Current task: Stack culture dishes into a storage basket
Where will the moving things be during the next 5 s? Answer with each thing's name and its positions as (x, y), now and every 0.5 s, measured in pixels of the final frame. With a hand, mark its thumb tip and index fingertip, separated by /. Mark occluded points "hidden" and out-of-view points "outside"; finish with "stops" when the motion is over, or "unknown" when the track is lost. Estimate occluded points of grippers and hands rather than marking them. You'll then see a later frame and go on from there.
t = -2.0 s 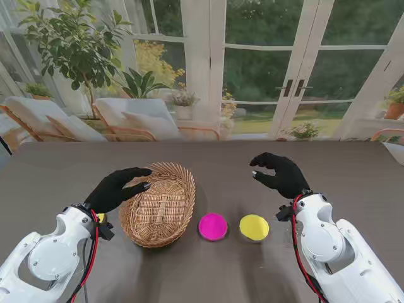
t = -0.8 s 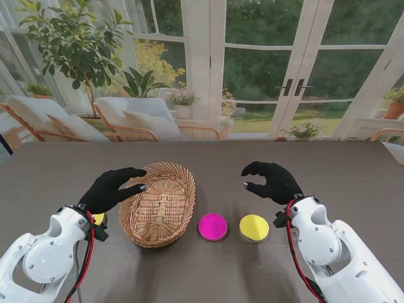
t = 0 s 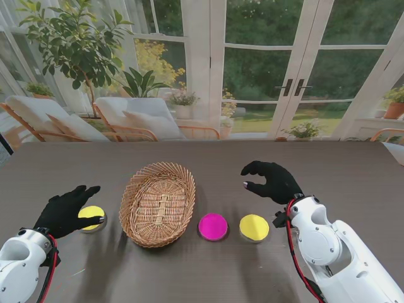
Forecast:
yellow-lidded culture dish: (92, 219) (92, 219) (92, 219) (92, 219) (94, 218) (97, 217) (97, 217) (94, 216) (103, 198) (130, 174) (172, 163)
left hand: (104, 219)/(100, 187) (100, 237)/(97, 205) (102, 234)/(100, 202) (103, 237)/(101, 205) (102, 235)/(102, 205) (100, 231)/(103, 203) (100, 231)/(103, 203) (98, 230)/(98, 206) (107, 212)/(107, 192) (132, 188)/(135, 169) (173, 177)/(177, 159)
right hand: (244, 184)/(241, 174) (242, 186)/(239, 176) (242, 186)/(239, 177) (241, 187)/(238, 179) (241, 188)/(237, 179) (240, 188)/(237, 180) (240, 189)/(237, 181) (240, 189)/(237, 181) (241, 188)/(238, 180) (244, 186)/(241, 178) (251, 181)/(249, 173)

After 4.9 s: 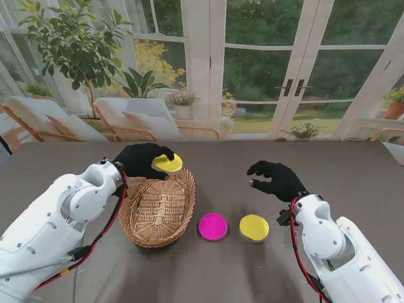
yellow-lidded culture dish: (167, 163) (199, 166) (218, 177) (228, 183) (231, 188) (233, 191) (231, 194) (230, 196) (230, 198) (231, 199) (230, 202)
left hand: (168, 177)/(172, 158) (198, 179)/(205, 163) (215, 189)/(223, 175) (225, 194)/(233, 181) (228, 198)/(237, 186) (230, 200)/(239, 187) (229, 203)/(237, 189) (228, 205)/(236, 192) (227, 206)/(234, 193) (228, 207)/(238, 193) (227, 210)/(237, 195)
right hand: (249, 182)/(247, 174) (259, 175)/(258, 167) (266, 172)/(265, 165) (269, 170)/(268, 163) (271, 169)/(270, 163) (271, 169)/(271, 163) (270, 170)/(269, 163) stops

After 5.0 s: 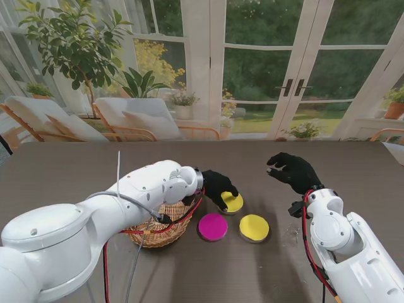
left hand: (227, 210)/(237, 195) (230, 203)/(241, 185) (223, 187)/(232, 165) (202, 188)/(210, 164) (180, 191)/(184, 167) (169, 193)/(171, 170) (163, 193)/(165, 170) (161, 193)/(163, 170) stops
right hand: (267, 170)/(266, 164) (266, 170)/(266, 164) (264, 172)/(264, 165) (262, 174)/(261, 167) (259, 176)/(258, 169) (255, 194)/(255, 176) (253, 219)/(252, 191) (251, 234)/(249, 202) (250, 240)/(247, 208) (250, 242)/(246, 210) (249, 243)/(246, 212)

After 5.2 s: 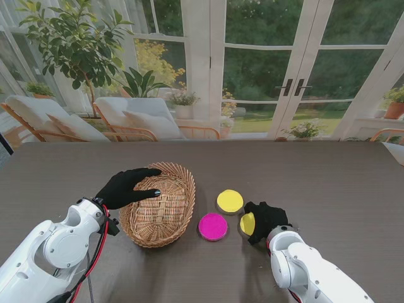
yellow-lidded culture dish: (254, 225) (254, 225) (256, 224) (256, 224) (255, 222) (250, 212) (240, 197) (234, 196) (232, 196) stops
right hand: (249, 242)/(246, 211) (249, 240)/(246, 211) (250, 239)/(248, 211) (250, 239)/(249, 211) (248, 237)/(248, 209) (244, 227)/(244, 199) (233, 213)/(234, 185) (227, 211)/(228, 184) (224, 211)/(225, 185) (223, 212)/(224, 187) (224, 213)/(223, 188)

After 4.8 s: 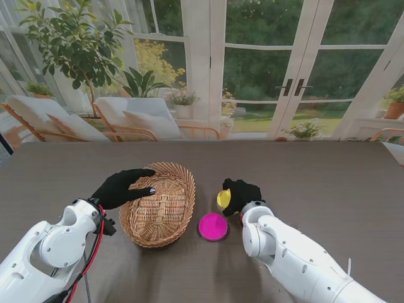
left hand: (155, 191)/(156, 172) (156, 192)/(156, 175) (156, 192)/(156, 175) (156, 192)/(156, 176) (156, 193)/(156, 177) (155, 193)/(155, 177) (155, 193)/(155, 178) stops
right hand: (223, 213)/(223, 188) (224, 213)/(223, 188) (224, 212)/(222, 187) (222, 211)/(222, 185) (218, 214)/(219, 186) (213, 219)/(214, 190) (207, 227)/(207, 196) (203, 234)/(200, 205) (205, 239)/(200, 211) (207, 241)/(199, 214) (211, 241)/(200, 215)

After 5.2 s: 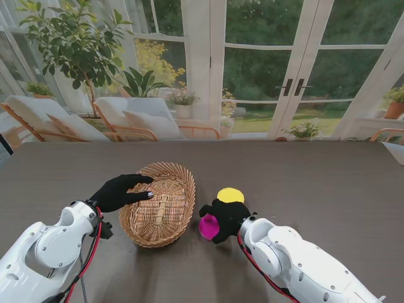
robot's right hand: (213, 224) (213, 224) (212, 226) (213, 226) (214, 227) (213, 229) (212, 230) (212, 230) (213, 230) (213, 231) (213, 234)

